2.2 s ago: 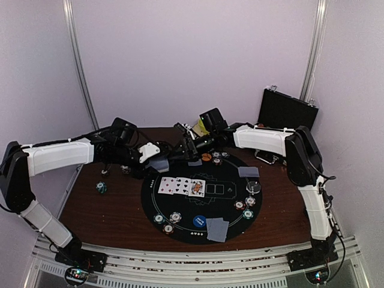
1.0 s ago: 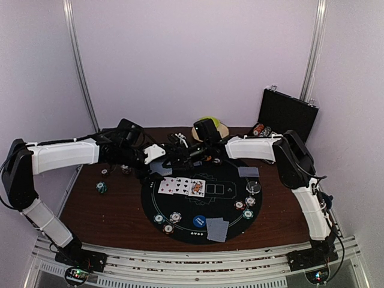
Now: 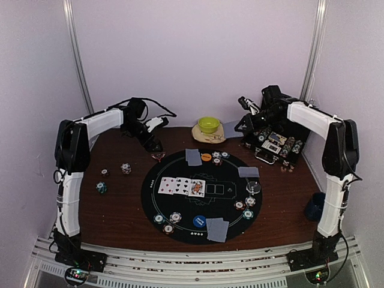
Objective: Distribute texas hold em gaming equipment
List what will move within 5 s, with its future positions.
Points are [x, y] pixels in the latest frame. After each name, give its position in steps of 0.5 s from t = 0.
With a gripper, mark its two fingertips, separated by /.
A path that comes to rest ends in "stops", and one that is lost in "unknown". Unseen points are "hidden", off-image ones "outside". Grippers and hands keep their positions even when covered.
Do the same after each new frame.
blue-backed card deck: [233, 129] [227, 133] [223, 137] [223, 138] [223, 137] [227, 135] [233, 132] [237, 130] [240, 129] stops
red and black triangular marker: [158, 157] [158, 157] [158, 157] [158, 157] [157, 159] [158, 162] [166, 170] [175, 184] [184, 199] [190, 209] [190, 210]
blue-backed playing card: [233, 129] [227, 133] [223, 137] [223, 138] [223, 137] [227, 135] [233, 132] [237, 130] [240, 129] stops
left gripper: [162, 149]/[152, 152] [163, 154]/[153, 157] [164, 157]/[154, 161] [164, 157]/[155, 161] [162, 159]/[154, 163] [162, 162]/[154, 167] [169, 169]/[162, 176] [178, 183]/[171, 190] [187, 197]/[180, 205] [193, 206]/[186, 215] [193, 207]/[186, 216]
right gripper: [235, 128]/[236, 131] [229, 132]/[231, 135] [225, 135]/[228, 139] [224, 137]/[227, 140] [225, 135]/[227, 139] [228, 133]/[231, 137] [235, 130]/[237, 134] [239, 129]/[241, 133] [242, 128]/[244, 132] stops

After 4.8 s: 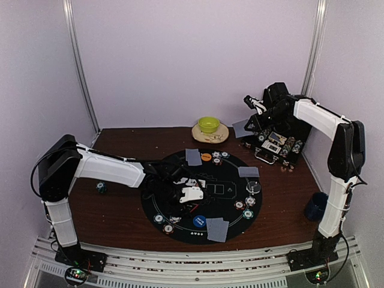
blue-backed card deck: [243, 128] [243, 128] [243, 129] [240, 129] [221, 135] [190, 154] [186, 160] [185, 163] stops
blue-backed playing card: [243, 128] [243, 128] [243, 129] [240, 129] [221, 135] [190, 154] [186, 160] [185, 162] stops
left gripper: [193, 206]/[186, 214] [194, 209]/[185, 217] [194, 206]/[182, 217] [191, 194]/[179, 207] [186, 151]/[174, 166] [189, 151]/[178, 167] [190, 156]/[181, 172] [189, 157]/[181, 172] [188, 158]/[181, 172] stops
right gripper: [245, 127]/[247, 131] [245, 127]/[247, 131] [244, 127]/[246, 131] [241, 128]/[243, 132] [223, 133]/[225, 137] [193, 150]/[194, 154] [190, 154]/[191, 159] [189, 156]/[191, 161] [187, 156]/[191, 162] [188, 157]/[193, 163] [188, 159]/[192, 164]

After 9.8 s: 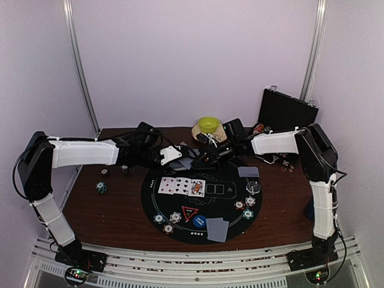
blue-backed card deck: [178, 165] [178, 164] [176, 163] [170, 158] [169, 157] [169, 157] [169, 157] [169, 157] [171, 158] [176, 162] [178, 163]
blue-backed playing card: [188, 158] [188, 148] [196, 146] [211, 171] [213, 187] stops
blue-backed playing card: [178, 164] [179, 163] [176, 161] [170, 157] [169, 156] [169, 156] [169, 156] [169, 156] [171, 156] [176, 161] [178, 162]
left gripper: [181, 160]/[174, 173] [181, 159]/[175, 172] [179, 157]/[172, 171] [174, 153]/[167, 166] [173, 152]/[166, 165] [173, 152]/[166, 165] [173, 152]/[166, 165] [173, 152]/[166, 165] [174, 152]/[167, 165] [179, 157]/[173, 170] [181, 158]/[174, 171]
right gripper: [192, 164]/[193, 166] [191, 159]/[193, 161] [199, 158]/[200, 161] [214, 182]/[215, 184] [217, 197]/[219, 199] [215, 197]/[217, 199] [217, 193]/[219, 197] [223, 185]/[225, 192] [207, 150]/[211, 154] [187, 160]/[191, 165] [185, 159]/[189, 164]

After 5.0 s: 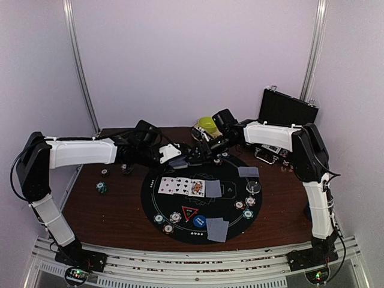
blue-backed playing card: [178, 162] [178, 164] [179, 165] [180, 166] [181, 167] [188, 166] [201, 162] [219, 160] [232, 164] [235, 169] [235, 173]
right gripper: [185, 160]/[189, 164] [182, 157]/[186, 163] [181, 156]/[183, 162] [182, 161]/[185, 165] [185, 163]/[187, 166] [194, 162]/[196, 165] [208, 158]/[210, 161] [226, 158]/[228, 161] [238, 163]/[240, 166] [239, 168]/[241, 171] [236, 173]/[239, 176]

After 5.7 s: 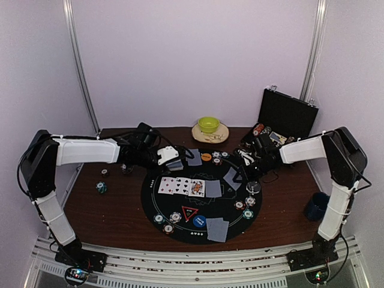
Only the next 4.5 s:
blue-backed playing card: [234, 178] [232, 182] [234, 180] [234, 176] [232, 181] [231, 186] [230, 187] [230, 187] stops
right gripper: [233, 179]/[236, 182] [232, 180]/[235, 183] [234, 179]/[237, 182] [233, 175]/[236, 178] [232, 181]/[235, 184] [230, 186]/[233, 189] [230, 189]/[233, 191] [229, 191]/[233, 193] [229, 192]/[234, 195] [228, 194]/[235, 198]

